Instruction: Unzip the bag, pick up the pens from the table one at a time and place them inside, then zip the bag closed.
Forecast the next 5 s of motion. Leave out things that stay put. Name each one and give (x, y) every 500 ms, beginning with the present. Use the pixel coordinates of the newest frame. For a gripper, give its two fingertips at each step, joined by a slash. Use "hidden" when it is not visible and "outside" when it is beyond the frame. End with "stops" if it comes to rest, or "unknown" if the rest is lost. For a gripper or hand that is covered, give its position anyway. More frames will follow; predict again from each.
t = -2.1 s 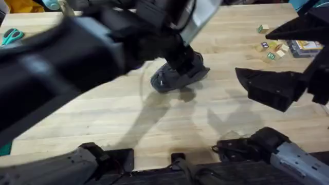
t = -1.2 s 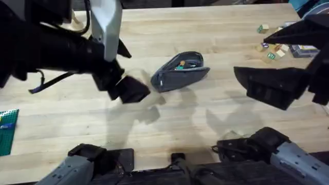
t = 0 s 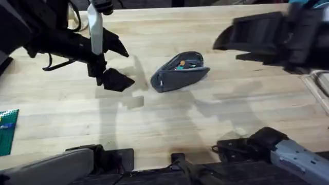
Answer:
robot's right gripper: (217, 42)/(239, 54) (184, 60)/(210, 66) (159, 66)/(188, 68) (147, 73)/(175, 80) (144, 75)/(171, 82) (146, 74)/(171, 80) (153, 74)/(164, 77) (156, 74)/(161, 75) (158, 74)/(158, 74) (160, 67)/(161, 68) (159, 63)/(159, 63)

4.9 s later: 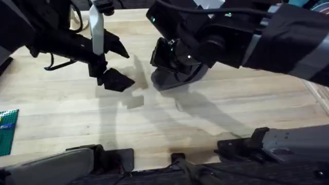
robot's left gripper: (130, 55)/(136, 78) (136, 58)/(141, 78) (148, 58)/(151, 76) (159, 58)/(160, 78) (161, 70)/(161, 71) (160, 71)/(160, 71) (162, 71)/(162, 71) (165, 71)/(165, 71) (164, 72)/(164, 72) (161, 72)/(161, 72) (160, 72)/(160, 72)
robot's right gripper: (160, 64)/(160, 64) (158, 62)/(158, 62) (158, 62)/(158, 62) (157, 62)/(157, 62) (158, 62)/(158, 62) (185, 60)/(186, 60) (209, 60)/(209, 60) (216, 59)/(216, 59) (217, 65)/(217, 65) (220, 51)/(244, 59) (232, 52)/(264, 57)

